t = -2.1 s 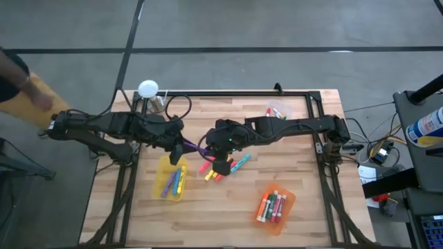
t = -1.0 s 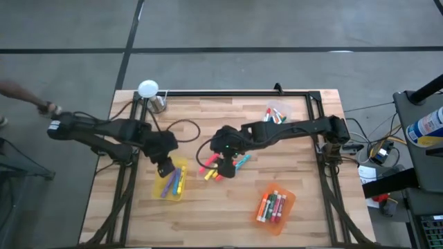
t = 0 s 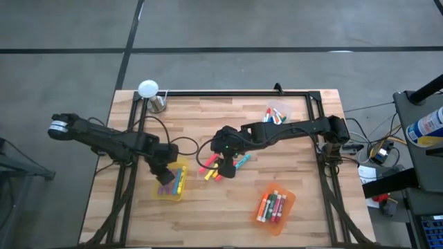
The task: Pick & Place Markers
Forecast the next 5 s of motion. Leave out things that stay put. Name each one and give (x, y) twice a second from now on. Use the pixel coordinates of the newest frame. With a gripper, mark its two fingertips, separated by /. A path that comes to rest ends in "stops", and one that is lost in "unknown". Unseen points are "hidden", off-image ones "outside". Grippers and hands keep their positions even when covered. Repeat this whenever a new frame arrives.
teal highlighter: (240, 163) (240, 163) (240, 164) (240, 164) (233, 162) (221, 157) (210, 153) (204, 152) (203, 154) (195, 158) (168, 173)
robot's left gripper: (165, 180)/(167, 183) (170, 177)/(173, 181) (180, 171)/(182, 176) (186, 166)/(188, 172) (189, 162)/(190, 168) (192, 151)/(194, 157) (197, 148)/(199, 154) (198, 146)/(200, 152) (198, 149)/(199, 151) (192, 152)/(192, 155) (163, 169)/(164, 171)
robot's right gripper: (215, 162)/(216, 152) (225, 164)/(225, 154) (245, 167)/(241, 158) (247, 167)/(244, 160) (245, 164)/(245, 162) (230, 168)/(229, 166) (213, 156)/(213, 154) (210, 154)/(210, 152) (209, 153)/(209, 151) (212, 161)/(212, 150) (219, 166)/(219, 153)

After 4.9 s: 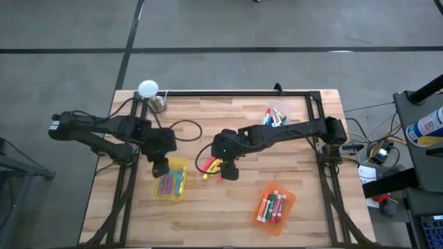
teal highlighter: (168, 172) (165, 181) (167, 182) stops
red highlighter: (227, 172) (226, 171) (225, 170) (225, 170) (225, 170) (223, 171) (220, 170) (217, 170) (207, 162) (202, 157) (190, 161)
orange-yellow highlighter: (219, 165) (219, 165) (218, 165) (218, 165) (218, 165) (217, 165) (214, 163) (212, 162) stops
yellow highlighter: (212, 168) (212, 168) (212, 168) (212, 168) (212, 168) (209, 164) (204, 158) (199, 152) (191, 142) (185, 133) (179, 125)
pink highlighter: (208, 163) (208, 163) (209, 163) (209, 163) (209, 163) (206, 159) (202, 152) (198, 146) (190, 134) (184, 124) (179, 116)
robot's left gripper: (168, 167)/(169, 169) (160, 177)/(161, 181) (165, 169)/(167, 174) (177, 160)/(179, 166) (184, 155)/(186, 161) (186, 154)/(187, 160) (185, 154)/(187, 160) (188, 149)/(189, 154) (192, 153)/(193, 158) stops
robot's right gripper: (218, 166)/(219, 153) (218, 165)/(219, 154) (219, 166)/(219, 154) (224, 169)/(222, 158) (227, 171)/(225, 161) (230, 172)/(228, 162) (230, 171)/(229, 168) (223, 173)/(223, 170) (205, 162)/(205, 160) (202, 157)/(202, 154) (202, 158)/(202, 154)

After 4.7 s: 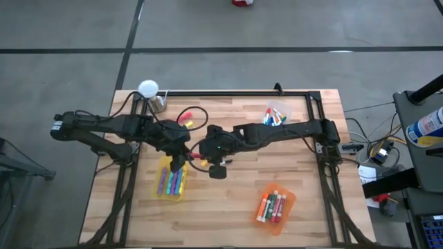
red highlighter: (201, 156) (183, 165) (165, 173) (164, 178) stops
orange-yellow highlighter: (211, 159) (211, 159) (210, 159) (210, 157) (211, 160) (211, 159) (210, 157) (209, 156) (205, 147) (201, 150) (206, 133)
yellow highlighter: (182, 129) (177, 123) (173, 116) (171, 113) (170, 113) (170, 113) (170, 113) (170, 113) (170, 113) (170, 113) hidden
pink highlighter: (181, 120) (177, 114) (173, 108) stops
robot's left gripper: (193, 156)/(193, 158) (183, 157)/(183, 160) (159, 171)/(160, 173) (156, 178)/(157, 180) (160, 169)/(162, 175) (169, 159)/(172, 165) (178, 154)/(180, 160) (178, 155)/(180, 160) (185, 147)/(186, 153) (188, 125)/(188, 132) (196, 119)/(195, 125)
robot's right gripper: (202, 157)/(202, 155) (206, 161)/(207, 152) (213, 166)/(214, 154) (213, 166)/(213, 154) (211, 165)/(211, 153) (215, 159)/(213, 148) (213, 159)/(211, 149) (214, 159)/(213, 155) (212, 154)/(212, 152) (209, 156)/(209, 154) (213, 141)/(214, 139)

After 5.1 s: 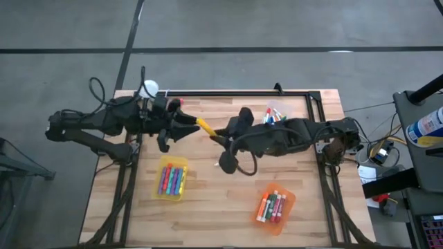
orange-yellow highlighter: (208, 129) (207, 124) (193, 131) (173, 147) (169, 160) (172, 170) (174, 175) stops
robot's left gripper: (201, 120)/(200, 126) (216, 122)/(216, 126) (204, 123)/(204, 124) (166, 141)/(168, 142) (171, 164)/(173, 165) (168, 171)/(172, 172) (176, 159)/(182, 162) (171, 124)/(176, 127) (168, 111)/(173, 116) (168, 111)/(173, 115) (171, 109)/(174, 114)
robot's right gripper: (212, 137)/(213, 135) (211, 131)/(212, 129) (218, 144)/(224, 131) (228, 162)/(234, 149) (229, 162)/(235, 150) (229, 160)/(235, 148) (232, 158)/(237, 147) (232, 142)/(238, 131) stops

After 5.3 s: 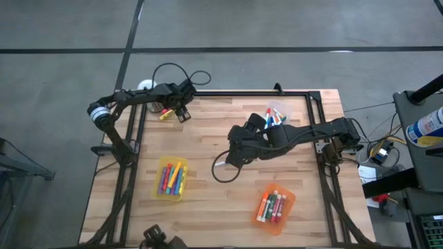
yellow highlighter: (170, 113) (170, 113) (170, 113) (170, 113) (178, 122) (187, 133) (194, 143) (200, 152) (206, 162) (207, 165) (208, 166)
pink highlighter: (172, 107) (172, 107) (172, 107) (172, 107) (177, 113) (183, 120) (189, 128) (197, 137) (204, 146) (209, 151) (214, 155)
robot's left gripper: (177, 104)/(180, 110) (180, 94)/(180, 95) (175, 97)/(175, 97) (171, 102)/(171, 102) (167, 110)/(167, 110) (174, 115)/(174, 115) (208, 132)/(208, 132) (225, 165)/(225, 165) (219, 170)/(219, 170) (207, 140)/(207, 140) (187, 121)/(191, 124)
robot's right gripper: (232, 140)/(238, 129) (231, 140)/(238, 129) (231, 140)/(238, 129) (229, 140)/(236, 129) (229, 140)/(236, 129) (229, 141)/(236, 131) (229, 145)/(236, 134) (254, 142)/(261, 132) (260, 132)/(268, 123) (243, 148)/(248, 138) (222, 171)/(222, 160)

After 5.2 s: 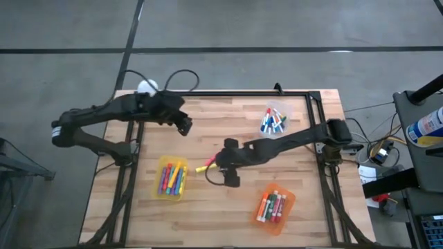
yellow highlighter: (208, 167) (207, 166) (208, 169) (210, 156) (204, 128) (202, 110) (201, 108) (192, 118) (177, 138) (167, 172) (172, 178)
robot's left gripper: (187, 115)/(191, 119) (178, 108)/(182, 111) (176, 107)/(179, 110) (182, 105)/(185, 109) (188, 103)/(189, 108) (195, 104)/(196, 109) (204, 105)/(204, 109) (198, 106)/(198, 108) (176, 133)/(176, 134) (168, 165)/(169, 165) (168, 172)/(173, 173)
robot's right gripper: (219, 171)/(219, 160) (212, 171)/(212, 161) (214, 171)/(214, 165) (215, 166)/(216, 164) (213, 132)/(214, 130) (208, 119)/(209, 117) (207, 117)/(208, 115) (209, 124)/(212, 116) (218, 128)/(223, 119) (219, 125)/(224, 115) (219, 125)/(225, 115)

